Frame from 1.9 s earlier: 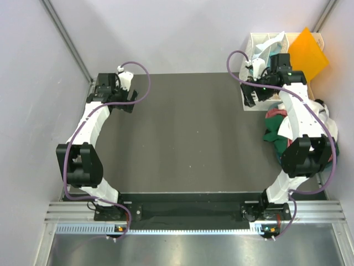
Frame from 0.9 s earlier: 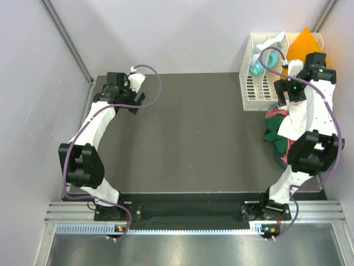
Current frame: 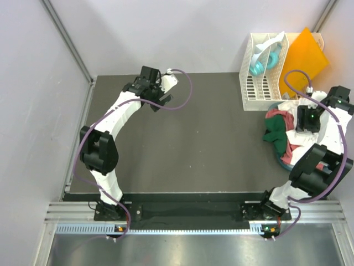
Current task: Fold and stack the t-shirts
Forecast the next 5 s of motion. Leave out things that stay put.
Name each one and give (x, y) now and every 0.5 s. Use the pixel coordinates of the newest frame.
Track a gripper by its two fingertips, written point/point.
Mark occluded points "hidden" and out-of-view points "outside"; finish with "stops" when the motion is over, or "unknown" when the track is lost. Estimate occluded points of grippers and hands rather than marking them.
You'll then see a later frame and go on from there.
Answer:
white printed t-shirt: (309, 127) (312, 125) (296, 100) (240, 78) (227, 96) (216, 111) (216, 111) (216, 111) (216, 111) (215, 110) (221, 107)
robot's left gripper: (148, 91)/(158, 105) (150, 92)/(161, 106) (148, 98)/(159, 112) (136, 94)/(149, 106) (132, 90)/(146, 100) (132, 91)/(146, 101) (116, 98)/(127, 103) (105, 96)/(118, 100) (106, 97)/(118, 101) (107, 97)/(119, 101) (124, 99)/(135, 104)
robot's right gripper: (297, 131)/(310, 132) (307, 115)/(309, 115) (300, 61)/(302, 60) (238, 33)/(239, 32) (220, 48)/(221, 47) (232, 101)/(241, 86) (201, 100)/(208, 87) (189, 99)/(196, 87) (186, 102)/(191, 89) (192, 93)/(192, 93) (212, 52)/(212, 51)

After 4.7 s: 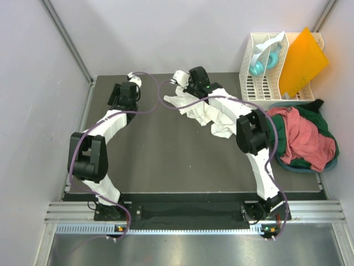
white printed t-shirt: (215, 110) (225, 106) (234, 101) (235, 101) (236, 101) (220, 90) (199, 75) (194, 93) (190, 110) stops
robot's left gripper: (111, 99)/(123, 103) (136, 97)/(147, 103) (176, 91)/(184, 99) (187, 105)/(193, 113) (189, 109)/(194, 118) (185, 104)/(185, 104) (127, 47)/(127, 47) (133, 98)/(133, 98) (134, 125)/(137, 134) (135, 122)/(138, 131) (136, 118)/(138, 128)
robot's right gripper: (195, 89)/(195, 89) (241, 31)/(242, 30) (270, 26)/(271, 26) (280, 25)/(280, 24) (282, 26)/(283, 25) (276, 37)/(276, 36) (270, 40)/(270, 39) (247, 79)/(247, 79) (247, 134)/(247, 120) (244, 132)/(245, 119) (241, 130)/(243, 118)

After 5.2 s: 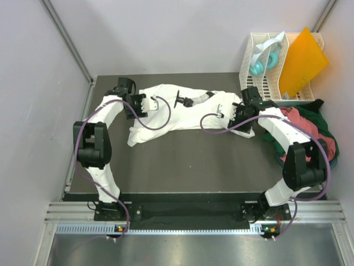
white printed t-shirt: (189, 111) (189, 111) (189, 111) (188, 110) (188, 109) (183, 110) (175, 111) stops
robot's left gripper: (136, 106)/(137, 117) (138, 118)/(137, 127) (138, 122)/(136, 131) (138, 129)/(138, 129) (132, 111)/(132, 111) (121, 109)/(121, 109) (111, 108)/(111, 108) (117, 110)/(117, 110) stops
robot's right gripper: (241, 129)/(244, 117) (241, 128)/(244, 116) (241, 124)/(243, 113) (241, 124)/(243, 113) (239, 114)/(244, 102) (224, 96)/(232, 84) (212, 101)/(221, 90) (205, 99)/(214, 93) (203, 96)/(208, 94) (206, 96)/(211, 94) (206, 99)/(208, 98)

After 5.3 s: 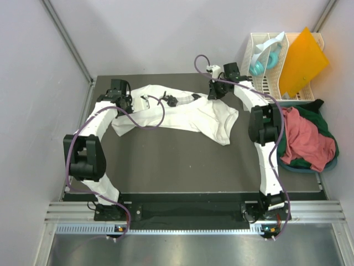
white printed t-shirt: (175, 111) (182, 89) (164, 91) (163, 92) (163, 93) (163, 93) (163, 93) (163, 93) (163, 92) (163, 88) (171, 68)
robot's left gripper: (119, 111)/(119, 111) (116, 98)/(116, 98) (108, 70)/(108, 70) (108, 79)/(108, 79) (107, 82)/(107, 82) (107, 82)/(107, 82) (107, 82)/(107, 82) (108, 82)/(108, 82) (109, 82)/(109, 82) (106, 71)/(106, 71) (97, 44)/(97, 44)
robot's right gripper: (208, 99)/(208, 98) (224, 59)/(224, 59) (231, 55)/(232, 54) (208, 82)/(212, 77) (199, 97)/(202, 93) (205, 94)/(209, 91) (202, 93)/(206, 90) (202, 95)/(205, 93) (204, 91)/(204, 91) (213, 74)/(213, 74) (251, 20)/(251, 19)

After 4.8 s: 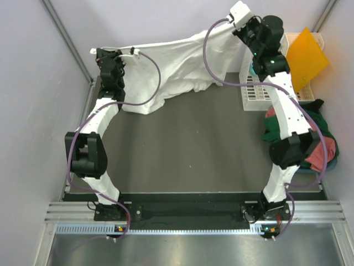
white printed t-shirt: (170, 70) (173, 64) (176, 71) (176, 68) (175, 39) (179, 73) (180, 108) (179, 112) (178, 115) stops
robot's left gripper: (98, 49)/(98, 49) (81, 34)/(81, 34) (58, 9)/(58, 9) (82, 2)/(82, 2) outside (116, 116)/(116, 116) (122, 135)/(122, 135) (119, 129)/(118, 136) (117, 114)/(117, 114) (105, 78)/(105, 78) (119, 78)/(119, 78)
robot's right gripper: (243, 21)/(244, 21) (264, 20)/(265, 20) outside outside outside (241, 88)/(241, 88) (245, 117)/(245, 116) (247, 123)/(245, 112) (230, 98)/(230, 98) (221, 76)/(221, 76) (216, 87)/(216, 87)

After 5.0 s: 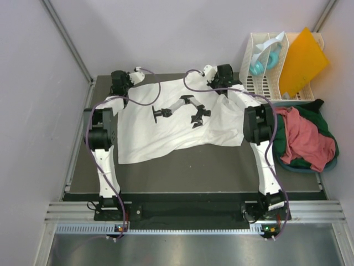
white printed t-shirt: (178, 115) (178, 115) (178, 115) (178, 115) (178, 115) (178, 115) (178, 115) (178, 115) (178, 117) (177, 126) (175, 129)
robot's left gripper: (120, 79)/(120, 79) (127, 85)/(127, 85) (127, 87)/(127, 87) (119, 90)/(119, 90) (109, 92)/(109, 92) (113, 71)/(118, 76) (127, 127)/(127, 127) (135, 138)/(135, 138) (133, 141)/(133, 141) (124, 159)/(124, 159) (115, 159)/(115, 159)
robot's right gripper: (216, 88)/(216, 88) (219, 84)/(219, 84) (220, 85)/(220, 85) (225, 90)/(225, 90) (228, 91)/(228, 91) (225, 91)/(231, 83) (236, 110)/(236, 109) (232, 121)/(232, 121) (227, 131)/(227, 131) (237, 154)/(237, 153) (237, 154)/(237, 153)

